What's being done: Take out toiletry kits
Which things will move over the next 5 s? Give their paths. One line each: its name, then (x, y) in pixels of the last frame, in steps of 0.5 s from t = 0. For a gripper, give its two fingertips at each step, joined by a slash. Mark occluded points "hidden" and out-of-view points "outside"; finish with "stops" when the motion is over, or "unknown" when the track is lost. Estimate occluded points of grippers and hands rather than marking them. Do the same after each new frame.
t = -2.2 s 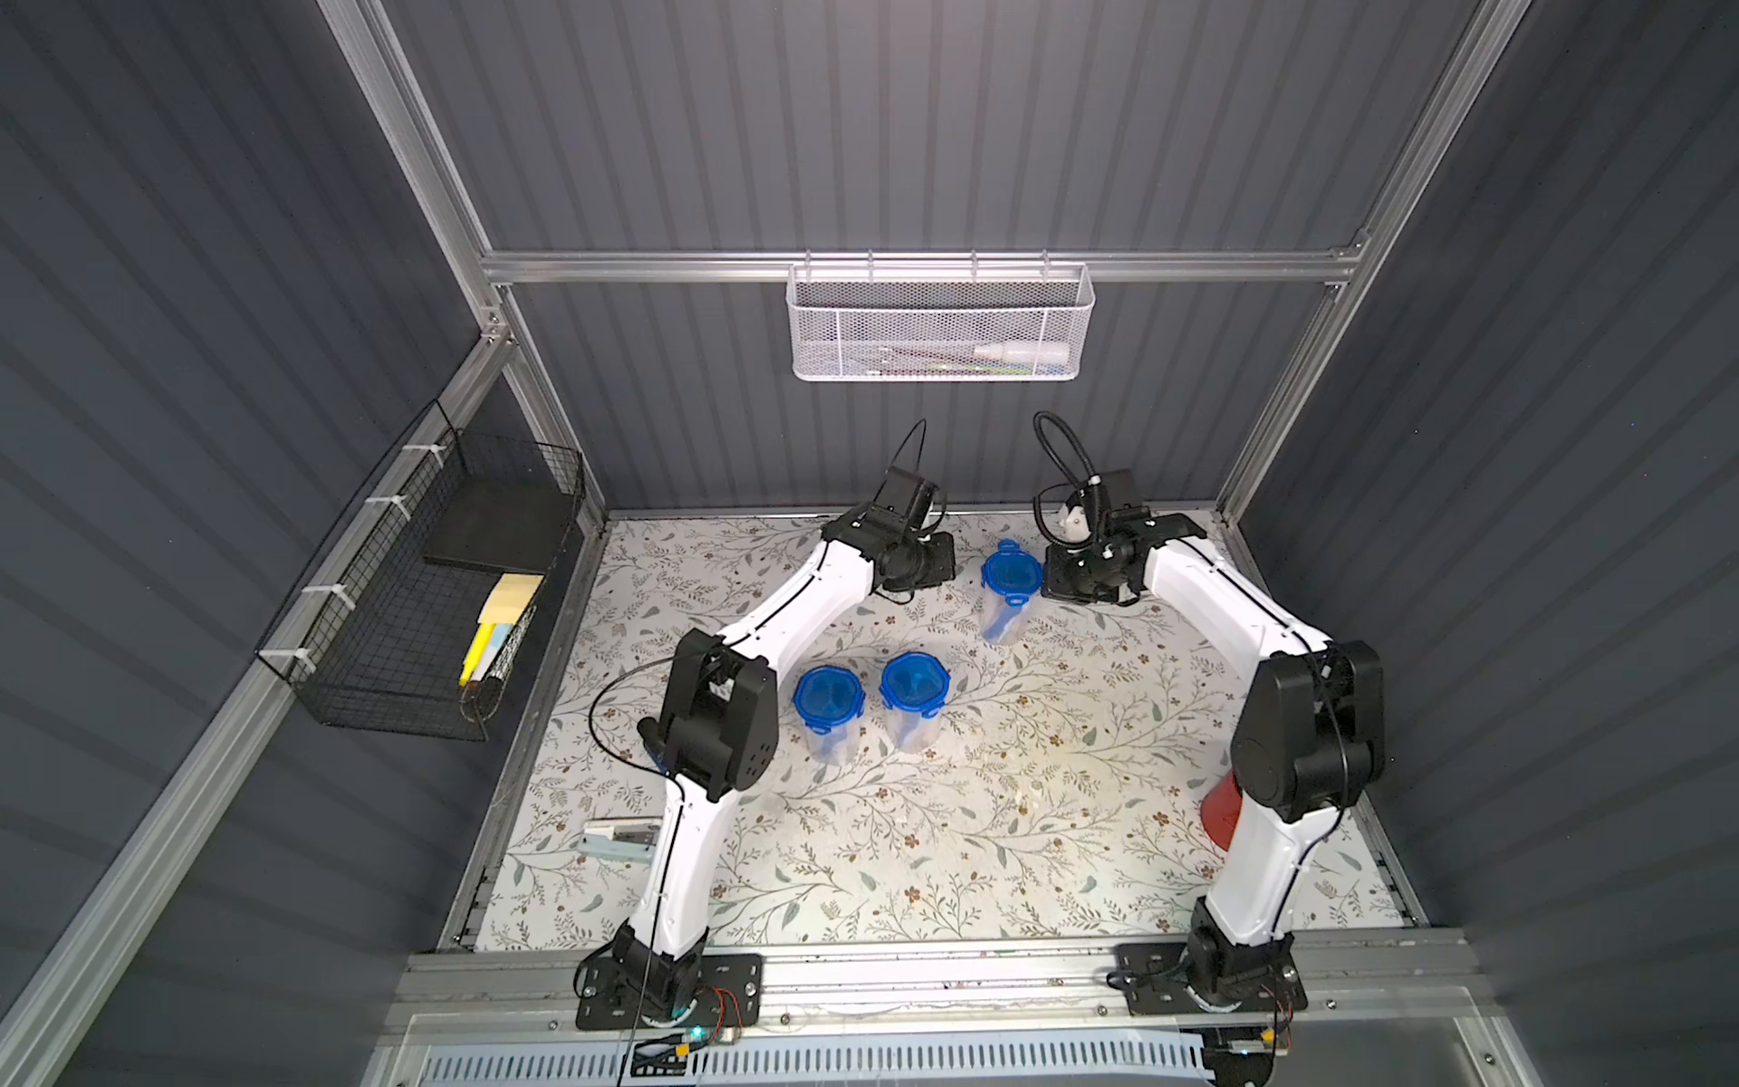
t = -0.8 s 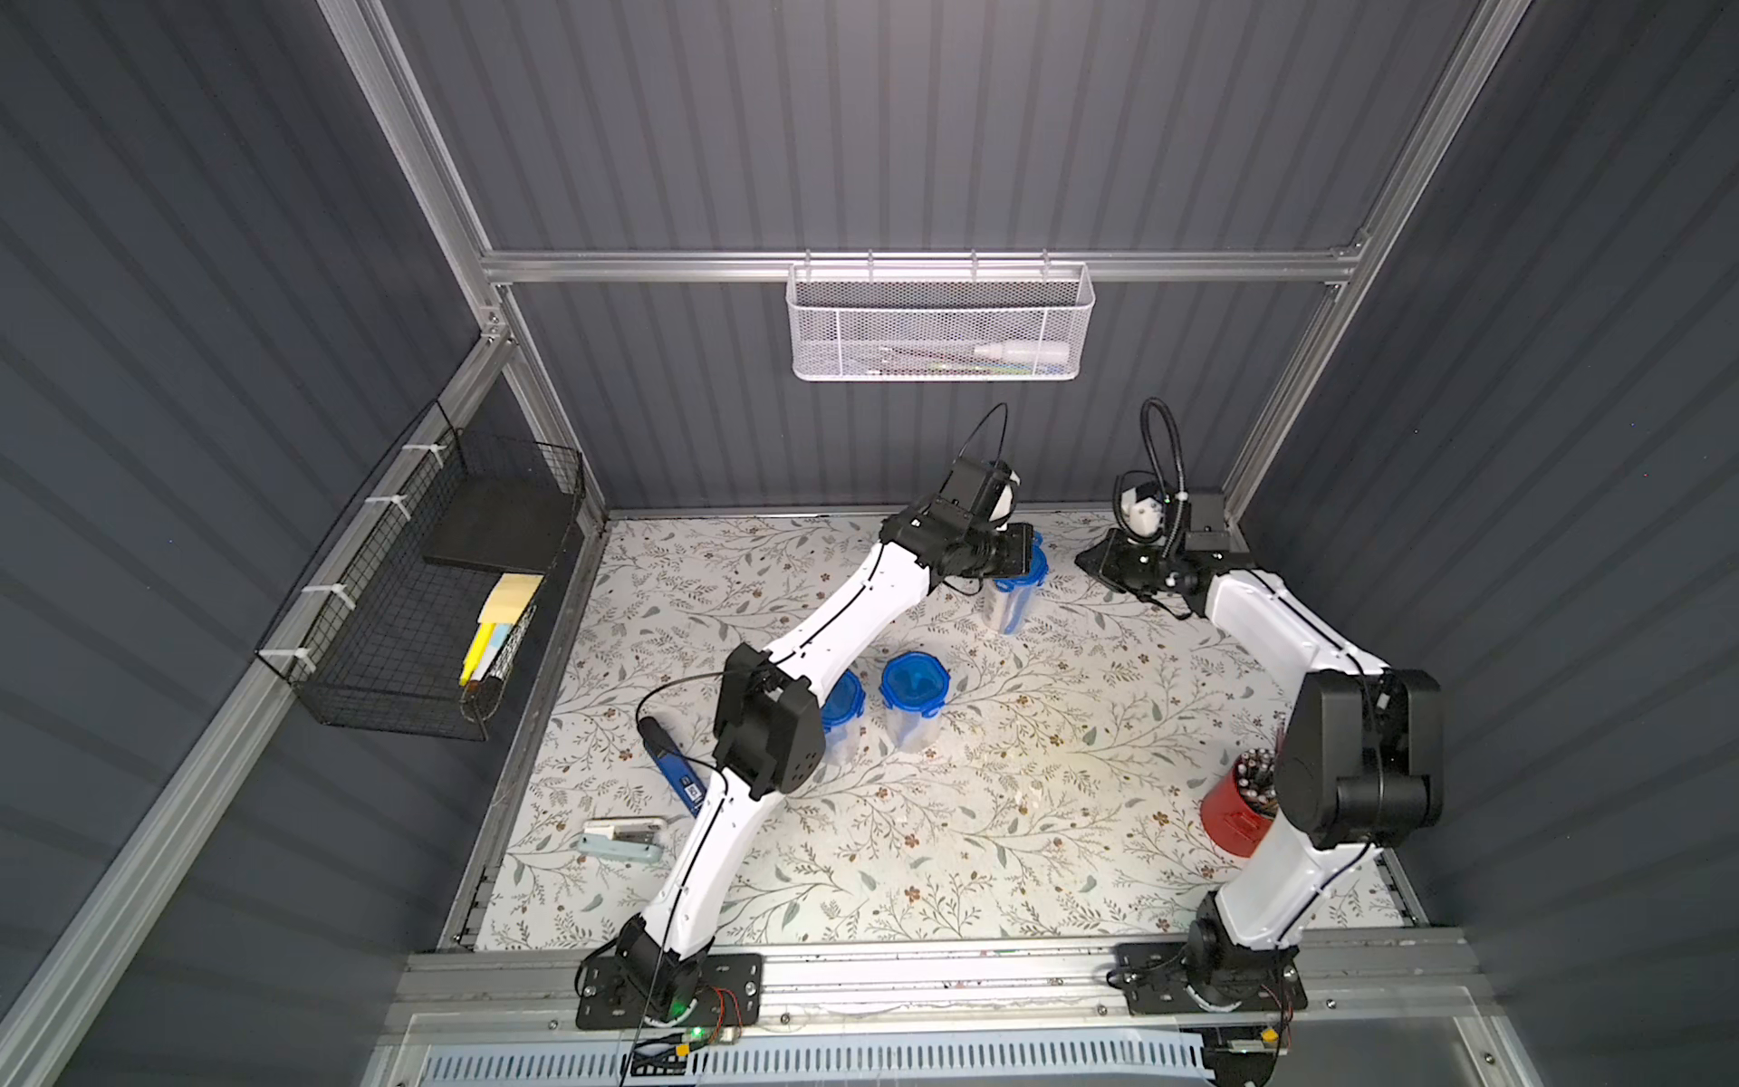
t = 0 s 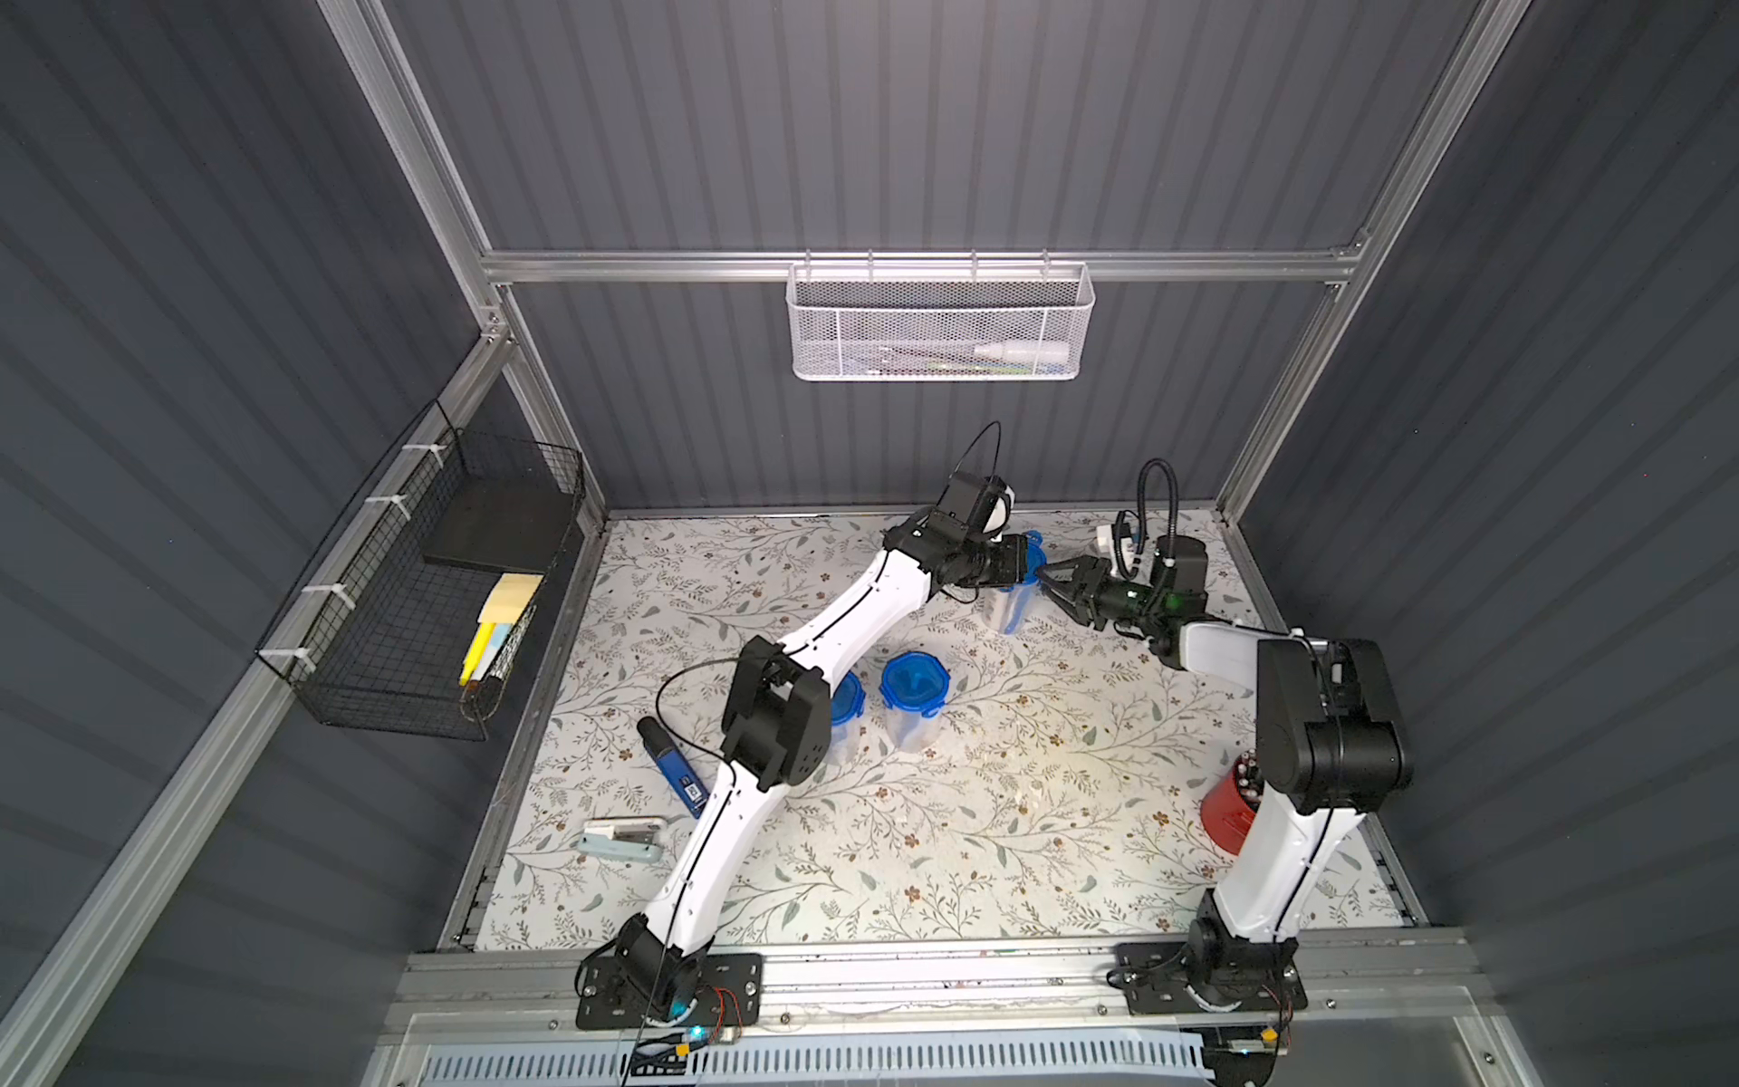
left gripper: (1022, 579)/(1027, 541) (1023, 579)/(1029, 541) (1026, 577)/(1032, 539) (1026, 575)/(1031, 538) (1023, 572)/(1029, 537) (1020, 573)/(1025, 536) (1009, 577)/(1013, 539) (989, 578)/(992, 541) (970, 579)/(970, 543) (977, 587)/(978, 552) (985, 596)/(987, 560)
right gripper: (1041, 584)/(1043, 568) (1040, 577)/(1043, 562) (1041, 578)/(1045, 561) (1039, 582)/(1045, 567) (1040, 580)/(1045, 567) (1049, 567)/(1050, 556) (1056, 557)/(1056, 543) (1052, 557)/(1055, 537) (1049, 557)/(1054, 530) (1037, 557)/(1041, 530) (1026, 557)/(1027, 530)

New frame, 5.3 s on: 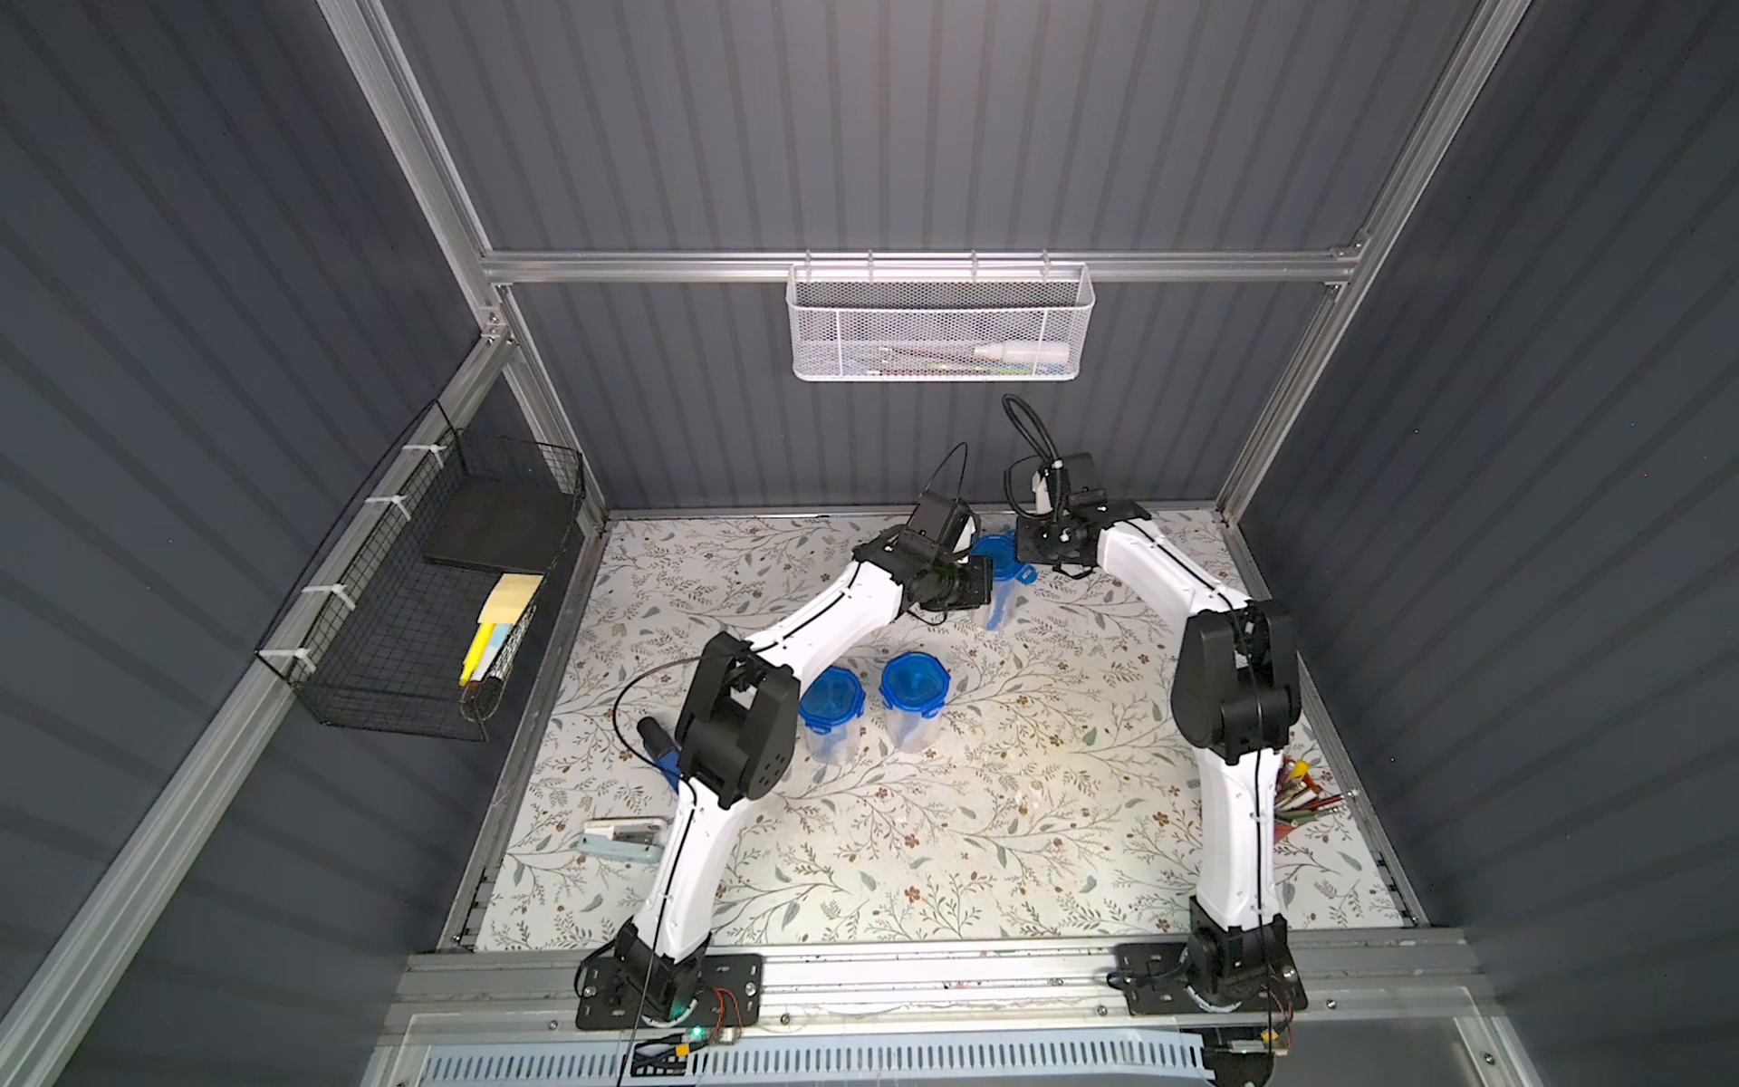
left gripper: (989, 601)/(992, 565) (971, 573)/(971, 534) (859, 577)/(867, 549) (848, 571)/(859, 547) (868, 561)/(879, 537) (888, 552)/(899, 527) (964, 567)/(972, 535) (1025, 579)/(1030, 541) stops
right gripper: (1019, 557)/(1019, 530) (1048, 550)/(1051, 521) (969, 562)/(970, 532) (968, 582)/(967, 552) (992, 602)/(990, 574) (1016, 622)/(1013, 595) (1037, 607)/(1039, 589) (1054, 595)/(1060, 584) stops

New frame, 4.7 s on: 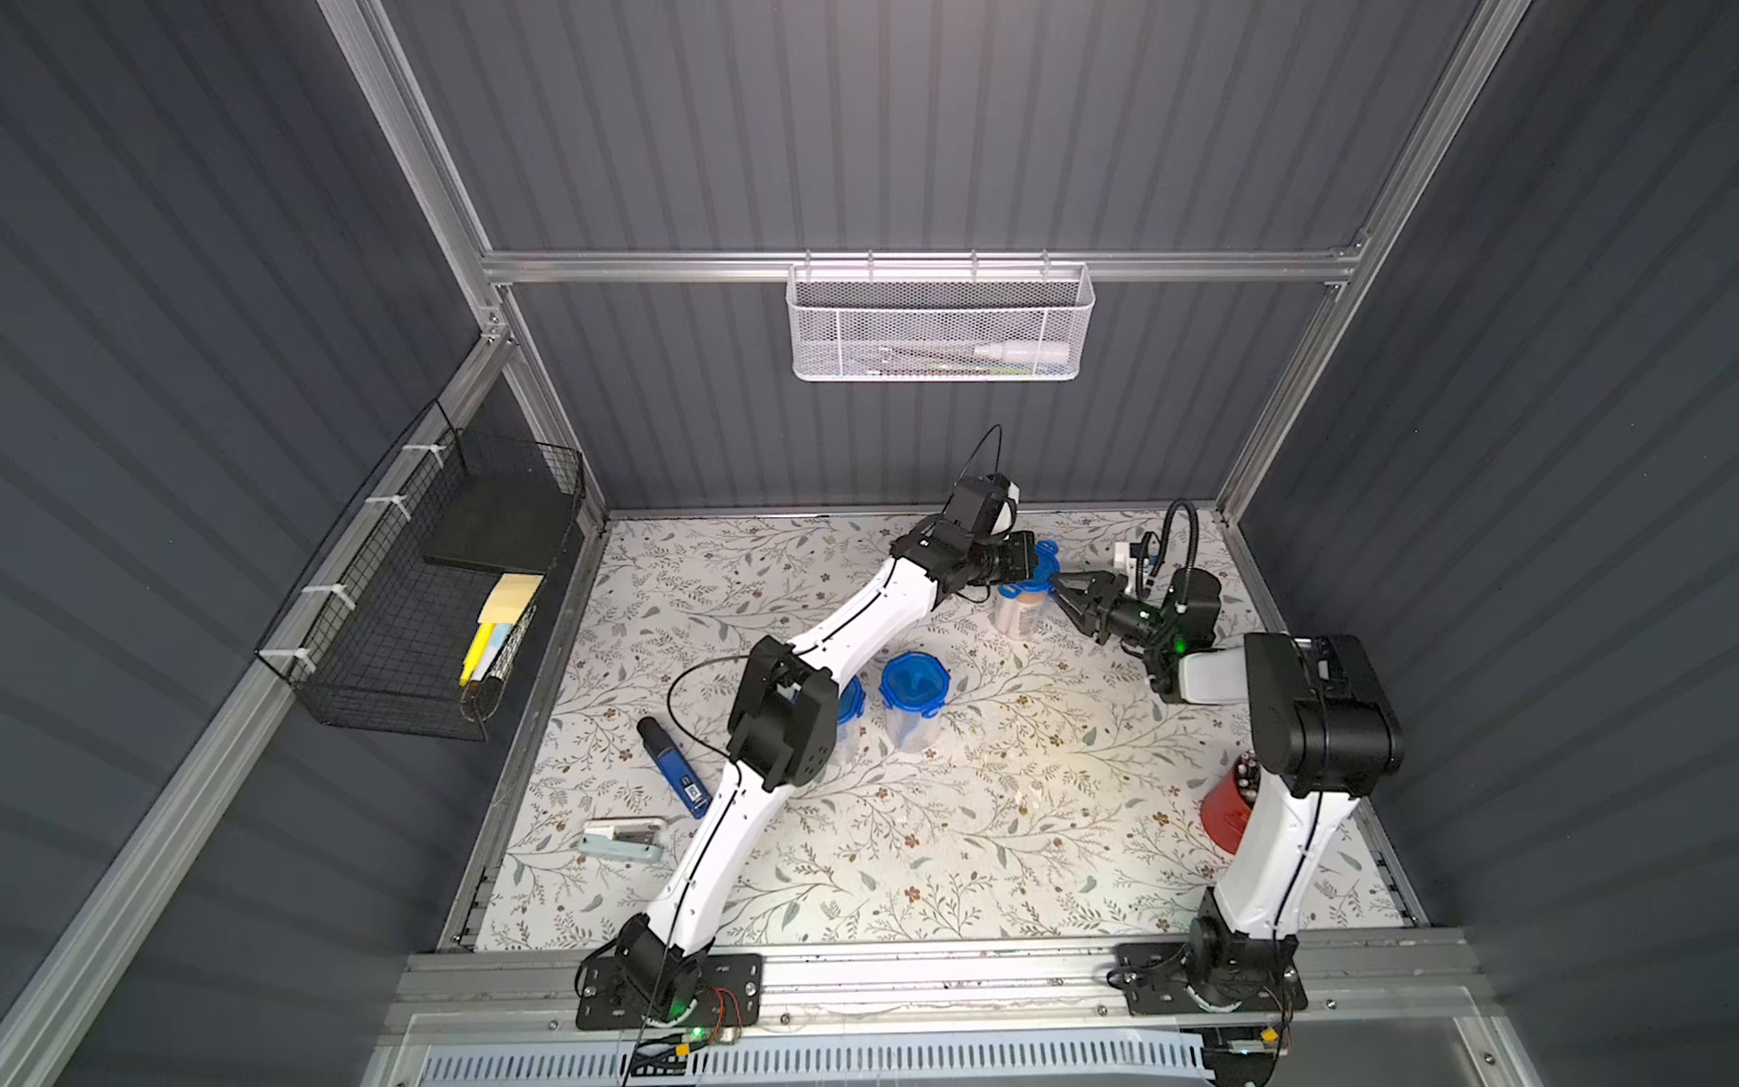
blue clip lid: (1030, 565) (1030, 567) (1032, 568) (1035, 570) (1035, 571) (1034, 570) (1032, 568) (1036, 564) (1055, 575) (1098, 620) (1141, 666)
left gripper: (1030, 576)/(1035, 538) (1032, 576)/(1037, 538) (1033, 576)/(1038, 540) (1033, 576)/(1038, 541) (1033, 576)/(1038, 541) (1031, 576)/(1037, 540) (1021, 582)/(1026, 542) (1008, 596)/(1013, 557) stops
right gripper: (1052, 592)/(1057, 576) (1056, 595)/(1059, 580) (1064, 591)/(1064, 579) (1074, 561)/(1072, 548) (1067, 558)/(1060, 539) (1056, 562)/(1045, 538) (1055, 558)/(1044, 536) (1063, 549)/(1050, 527) (1079, 559)/(1067, 541) (1106, 606)/(1107, 597) (1133, 652)/(1147, 652)

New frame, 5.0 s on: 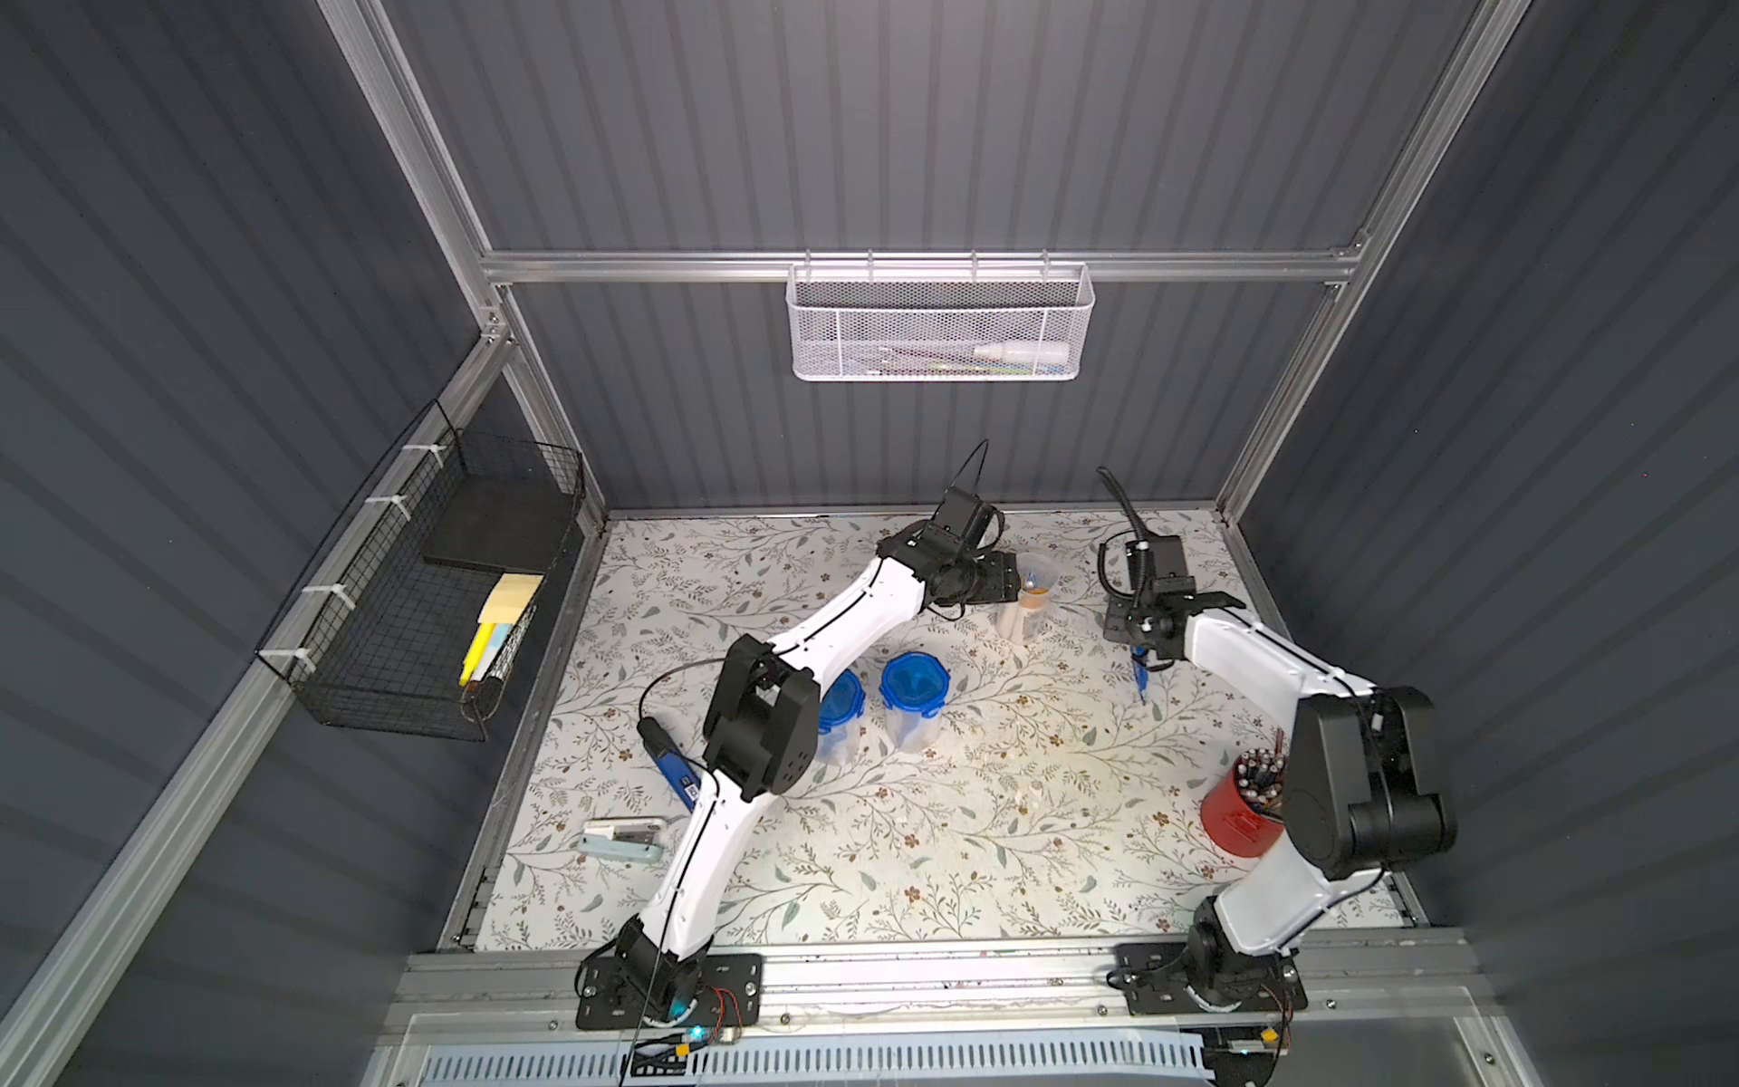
clear plastic container: (1024, 606) (1024, 606) (1022, 609) (1052, 611) (1019, 608) (989, 609) (994, 627) (985, 651) (988, 673) (994, 678) (1002, 678)
blue toothbrush: hidden hidden hidden (1049, 606) (1021, 604) (994, 606) (1000, 623) (988, 644) (982, 666) hidden hidden
small orange-capped bottle: (1022, 614) (1022, 614) (1022, 611) (1038, 614) (1006, 611) (977, 611) (984, 630) (978, 656) hidden hidden hidden
left gripper: (1016, 598)/(1016, 560) (1016, 595)/(1019, 560) (1008, 598)/(1011, 560) (1003, 606)/(1005, 571) (963, 605)/(971, 579) (931, 604)/(943, 591) (940, 617)/(955, 606) (932, 636)/(950, 625) (903, 633)/(935, 620) (876, 598)/(913, 580) (866, 591)/(904, 572)
right gripper: (1133, 652)/(1147, 652) (1098, 644)/(1136, 655) (1100, 625)/(1120, 644) (1092, 617)/(1106, 641) (1047, 626)/(1066, 659) (994, 645)/(1023, 683) (985, 656)/(1014, 694) (982, 659)/(1010, 697) (980, 662)/(1005, 696) (977, 672)/(1002, 703) (979, 680)/(1003, 710)

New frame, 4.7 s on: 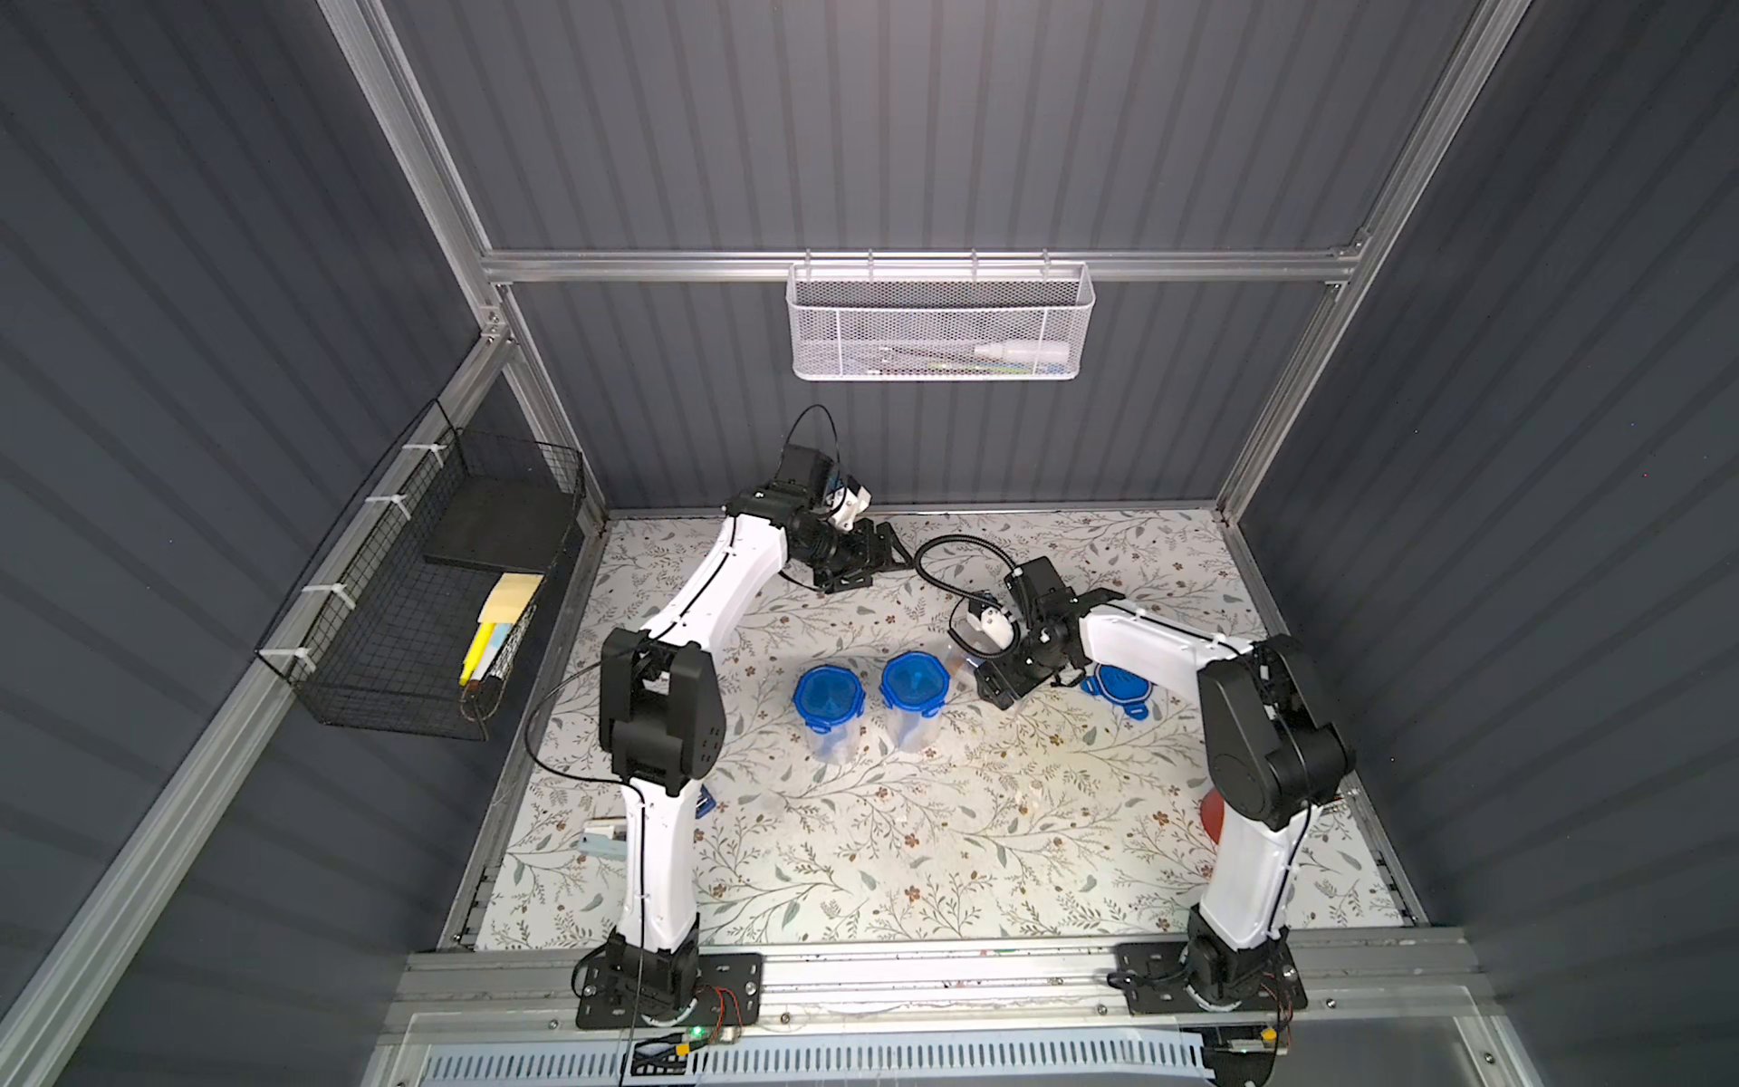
clear plastic container: (997, 677) (1005, 679) (1033, 698) (1057, 713) (1067, 715) (1087, 729) hidden hidden hidden hidden hidden
blue toothbrush: hidden hidden hidden hidden (981, 636) (943, 610) stops
left gripper: (869, 582)/(908, 563) (864, 598)/(902, 579) (883, 595)/(894, 571) (888, 600)/(889, 563) (888, 601)/(888, 563) (891, 601)/(891, 563) (889, 601)/(889, 561) (874, 607)/(872, 563) (859, 616)/(856, 569) (868, 629)/(867, 581) (889, 646)/(891, 598)
right gripper: (975, 677)/(1000, 707) (981, 682)/(1005, 712) (997, 696)/(1046, 707) (1024, 724)/(1092, 704) (1032, 728)/(1102, 699) (1047, 747)/(1124, 715) (1062, 670)/(1137, 656) (1058, 632)/(1125, 629) (1052, 601)/(1077, 622) (1037, 599)/(1043, 633) (1014, 628)/(1030, 659)

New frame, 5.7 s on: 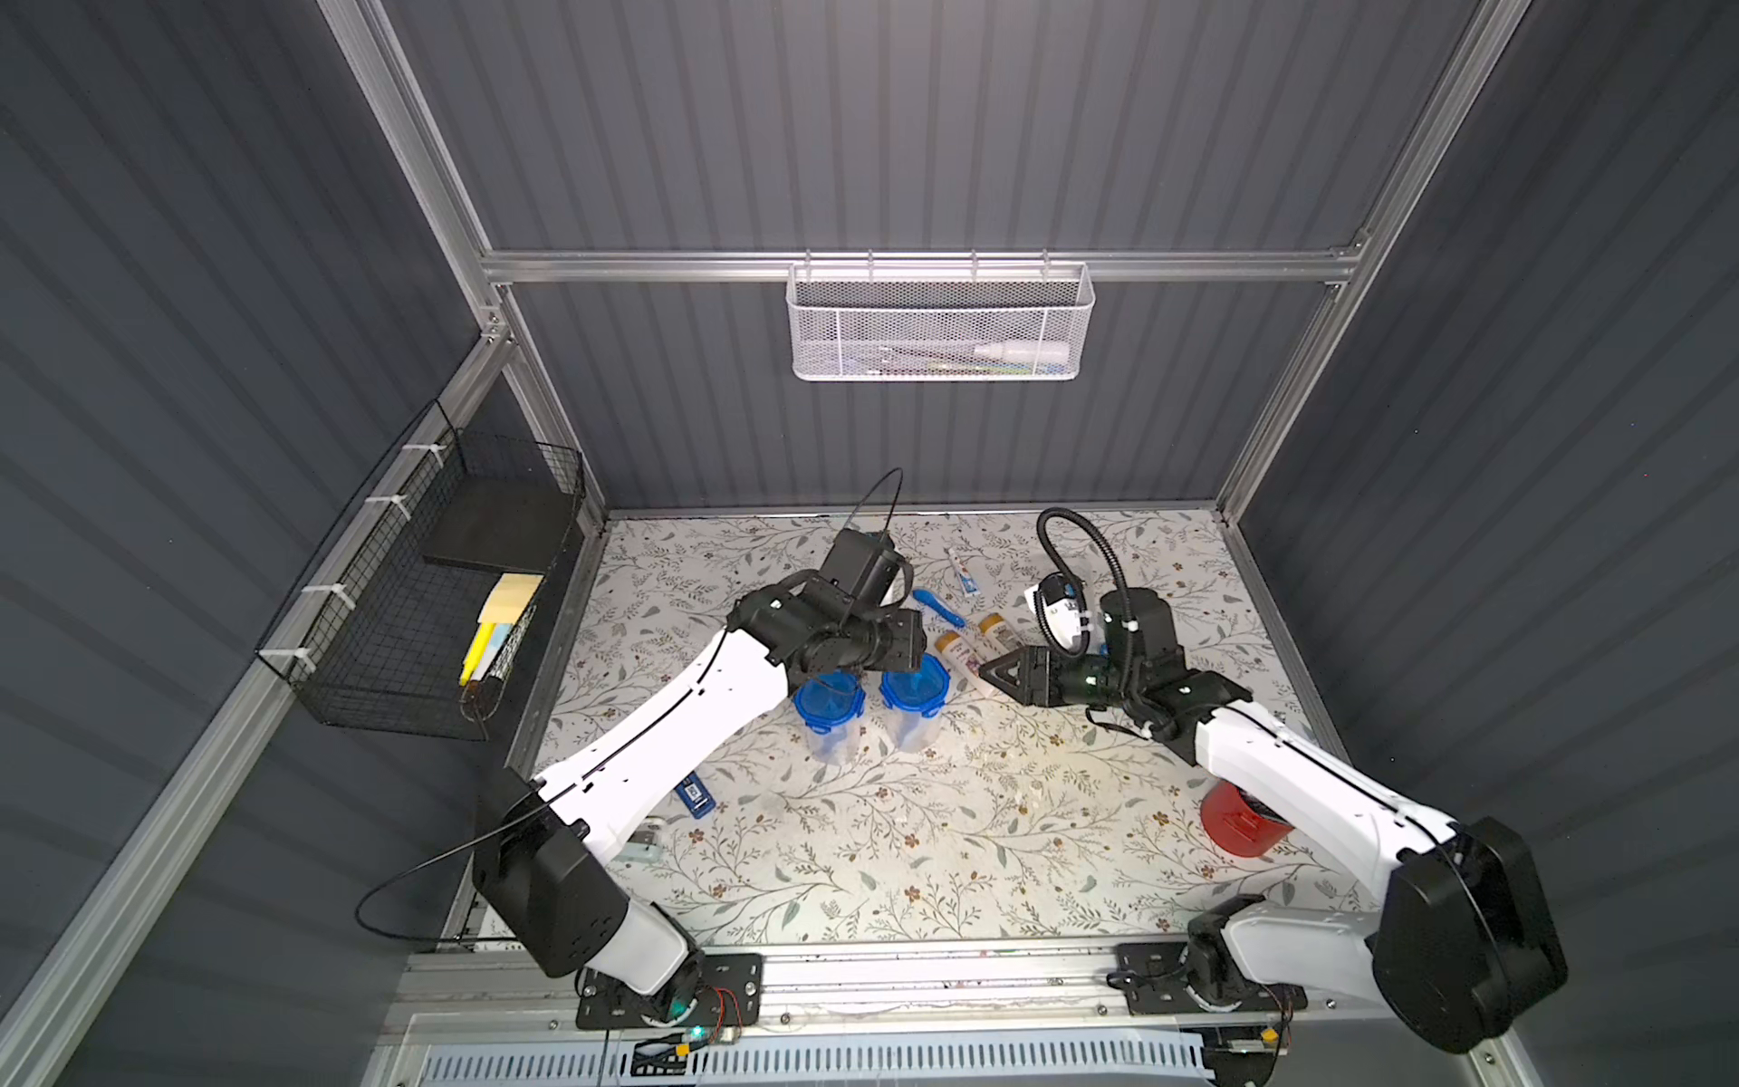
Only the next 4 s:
left gripper: (918, 669)/(924, 622) (923, 692)/(933, 644) (928, 715)/(941, 665) (932, 734)/(948, 682) (930, 738)/(948, 682) (929, 744)/(948, 686) (921, 738)/(940, 681) (909, 719)/(927, 667) (902, 707)/(918, 658)
right gripper: (981, 669)/(1011, 696) (966, 643)/(990, 669) (952, 618)/(968, 643) (941, 601)/(952, 625) (945, 616)/(958, 641) (952, 628)/(968, 653) (956, 639)/(970, 666) (967, 644)/(986, 667) (975, 647)/(997, 666)

